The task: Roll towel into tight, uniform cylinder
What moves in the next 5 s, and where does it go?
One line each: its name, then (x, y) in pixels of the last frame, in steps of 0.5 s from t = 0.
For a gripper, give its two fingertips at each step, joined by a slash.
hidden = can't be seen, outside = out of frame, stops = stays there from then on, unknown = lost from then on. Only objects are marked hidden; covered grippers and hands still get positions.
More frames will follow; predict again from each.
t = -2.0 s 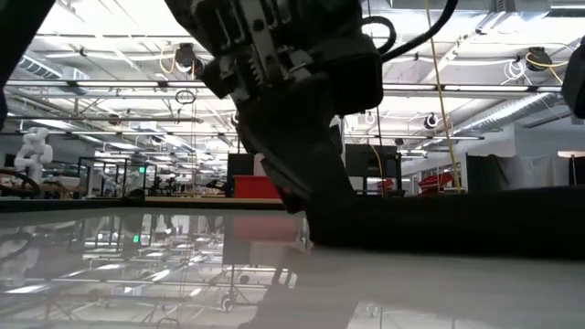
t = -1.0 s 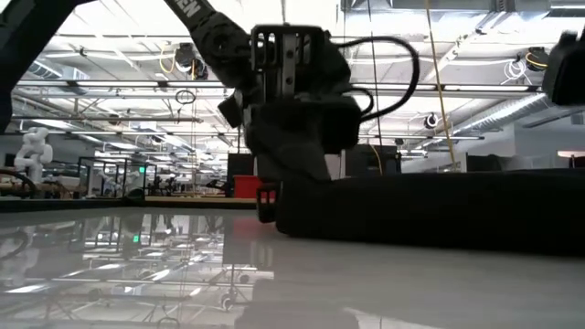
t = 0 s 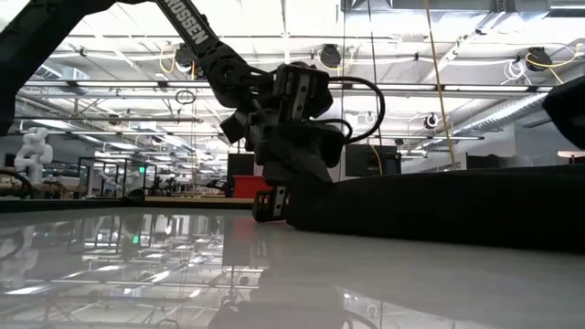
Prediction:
dark towel: (452, 207) (453, 208) (452, 209) (447, 207) (442, 196) (441, 194) (443, 198) (446, 204) (444, 207) stops
robot's left gripper: (325, 190)/(325, 190) (328, 200)/(328, 200) (327, 209)/(327, 209) (331, 209)/(337, 186) (339, 136)/(335, 110) (354, 149)/(341, 148) (358, 203)/(345, 211) (353, 240)/(349, 241) (357, 222)/(357, 221) (369, 208)/(369, 206) (368, 204)/(368, 202)
robot's right gripper: outside outside outside outside outside (573, 197)/(573, 197) (566, 196)/(566, 196) outside outside outside outside/(569, 174)

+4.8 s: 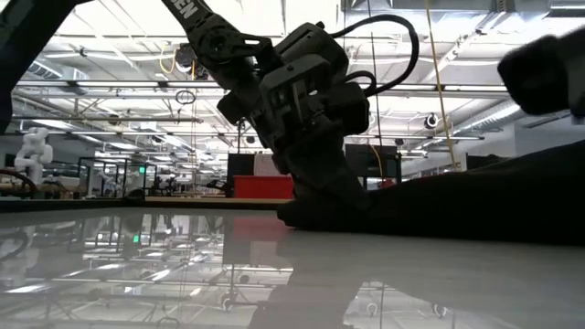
dark towel: (446, 207) (436, 212) (423, 209) (417, 193) (425, 204) (426, 209) (427, 210) (431, 212) (436, 215) (437, 211) (434, 200)
robot's left gripper: (368, 206)/(368, 204) (363, 190)/(363, 187) (342, 185)/(342, 182) (330, 146)/(330, 141) (340, 174)/(338, 164) (358, 151)/(342, 111) (351, 182)/(327, 187) (358, 180)/(335, 194) (345, 232)/(335, 238) (335, 220)/(333, 219) (335, 181)/(335, 179)
robot's right gripper: outside/(575, 107) outside/(565, 223) outside/(574, 240) outside outside outside (583, 231)/(583, 234) (580, 227)/(582, 229) outside outside outside

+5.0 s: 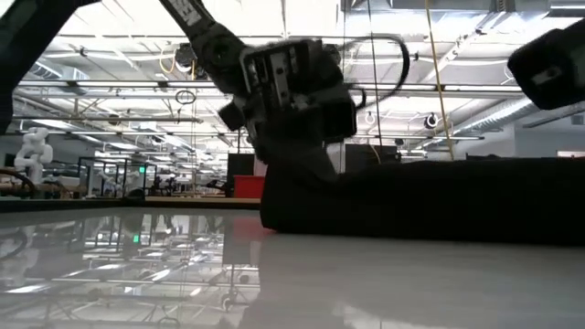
dark towel: (434, 200) (427, 201) (421, 201) (420, 205) (418, 204) (416, 203) (417, 205) (420, 207) (424, 208) (427, 210) (430, 210)
robot's left gripper: (335, 181)/(335, 179) (331, 191)/(331, 188) (323, 201)/(323, 198) (322, 202)/(322, 199) (335, 189)/(333, 176) (337, 145)/(319, 103) (354, 137)/(331, 123) (347, 194)/(332, 196) (344, 233)/(335, 243) (339, 241)/(333, 242) (338, 241)/(332, 234)
robot's right gripper: outside outside/(526, 182) (562, 172)/(500, 165) (566, 218)/(508, 198) (544, 241)/(534, 239) outside (541, 202)/(540, 204) (522, 202)/(522, 204) (531, 203)/(531, 211) (524, 124)/(516, 161) (510, 82)/(485, 116)

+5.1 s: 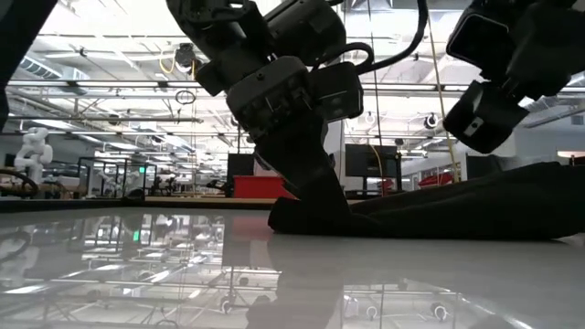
dark towel: (430, 210) (425, 220) (420, 221) (406, 215) stops
robot's left gripper: (338, 241)/(332, 233) (336, 238)/(331, 226) (335, 231)/(330, 217) (309, 111)/(302, 87) (252, 23)/(250, 6) (163, 50)/(163, 31) (139, 115)/(142, 98) (142, 117)/(148, 104) (143, 123)/(148, 111) (150, 110)/(154, 96) (154, 105)/(157, 89)
robot's right gripper: (509, 81)/(481, 114) (533, 199)/(501, 218) (528, 207)/(500, 224) outside/(458, 32) outside outside (532, 13)/(519, 30) outside/(499, 11) (481, 27)/(471, 40) (481, 80)/(470, 87) (486, 80)/(474, 89)

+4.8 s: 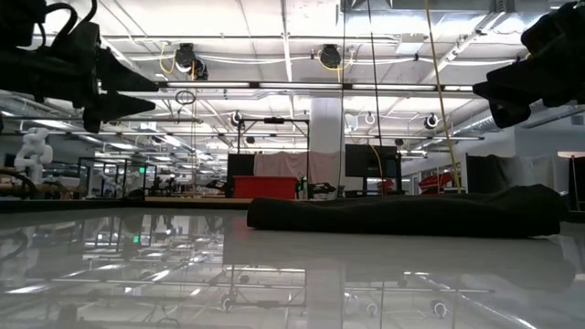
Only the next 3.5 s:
robot's right gripper: (486, 80)/(474, 90) (504, 74)/(487, 85) stops

